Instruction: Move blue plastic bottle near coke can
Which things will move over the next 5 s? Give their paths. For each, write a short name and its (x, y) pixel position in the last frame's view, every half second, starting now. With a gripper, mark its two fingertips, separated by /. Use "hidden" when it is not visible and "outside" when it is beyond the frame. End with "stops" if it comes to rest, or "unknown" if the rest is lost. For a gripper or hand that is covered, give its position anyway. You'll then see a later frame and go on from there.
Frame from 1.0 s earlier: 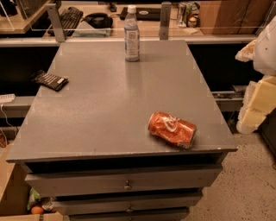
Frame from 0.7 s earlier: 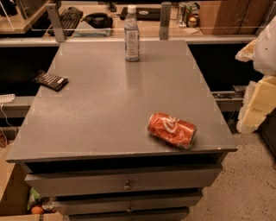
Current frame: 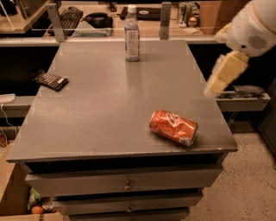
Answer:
clear plastic bottle with blue label: (132, 35) (132, 35) (132, 35) (132, 35) (132, 35) (132, 35) (132, 35) (132, 35) (133, 35) (134, 30) (136, 28)
robot gripper with yellow fingers: (208, 94)/(216, 38) (184, 76)/(193, 33) (160, 58)/(170, 28) (140, 47)/(151, 26) (129, 49)/(139, 30) (115, 47)/(128, 30) (112, 46)/(126, 31) (114, 46)/(127, 31) (119, 41)/(127, 34) (121, 36)/(128, 30) (124, 35)/(130, 28)

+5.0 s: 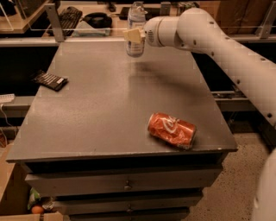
clear plastic bottle with blue label: (136, 28) (132, 40) (137, 54) (152, 68) (169, 75) (169, 82) (166, 82) (165, 84) (165, 88) (165, 87) (163, 85)
robot gripper with yellow fingers: (124, 35)/(130, 28) (120, 49)/(127, 39) (126, 65)/(132, 50) (141, 80)/(147, 63) (156, 87)/(162, 69) (157, 94)/(162, 76) (154, 96)/(160, 77) (155, 100)/(159, 75) (160, 110)/(162, 68) (172, 106)/(176, 62) (201, 90)/(209, 44)

